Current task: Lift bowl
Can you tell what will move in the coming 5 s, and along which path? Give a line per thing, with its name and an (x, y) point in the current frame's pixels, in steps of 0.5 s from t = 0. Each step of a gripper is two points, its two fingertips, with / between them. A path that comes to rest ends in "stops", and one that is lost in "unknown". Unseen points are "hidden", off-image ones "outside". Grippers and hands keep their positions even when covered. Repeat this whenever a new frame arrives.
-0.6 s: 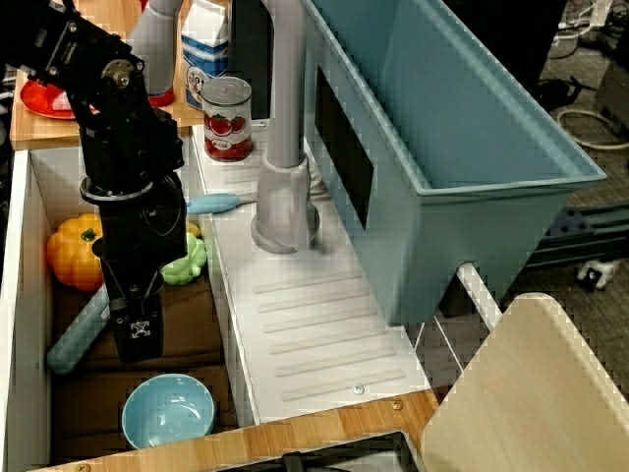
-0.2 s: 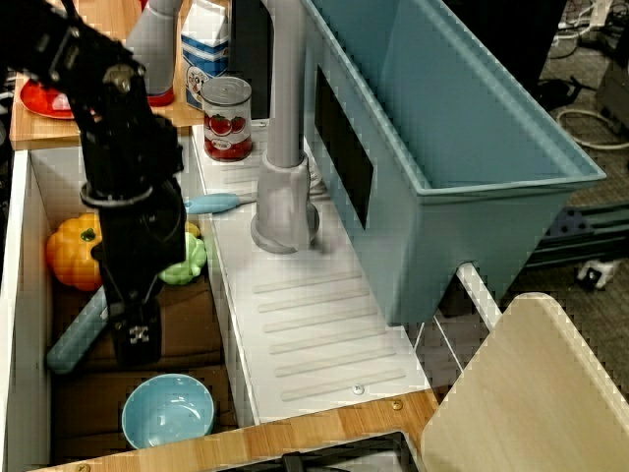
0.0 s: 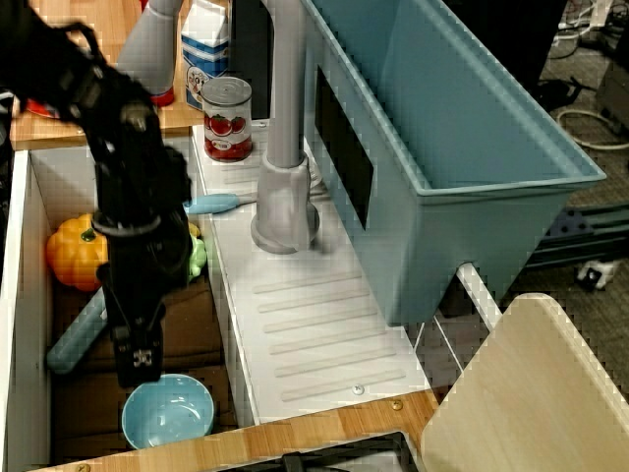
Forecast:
light blue bowl: (168, 413) (168, 413) (168, 413) (168, 413) (168, 413) (168, 412) (165, 408) (163, 403) (145, 413) (137, 394) (141, 351)
black robot gripper: (140, 383)/(132, 338) (144, 391)/(136, 346) (148, 398)/(141, 353) (145, 406)/(138, 360) (146, 406)/(136, 361) (150, 404)/(139, 366) (148, 400)/(141, 374) (147, 396)/(142, 382) (132, 405)/(129, 393) (126, 386)/(125, 375) (135, 347)/(134, 335)

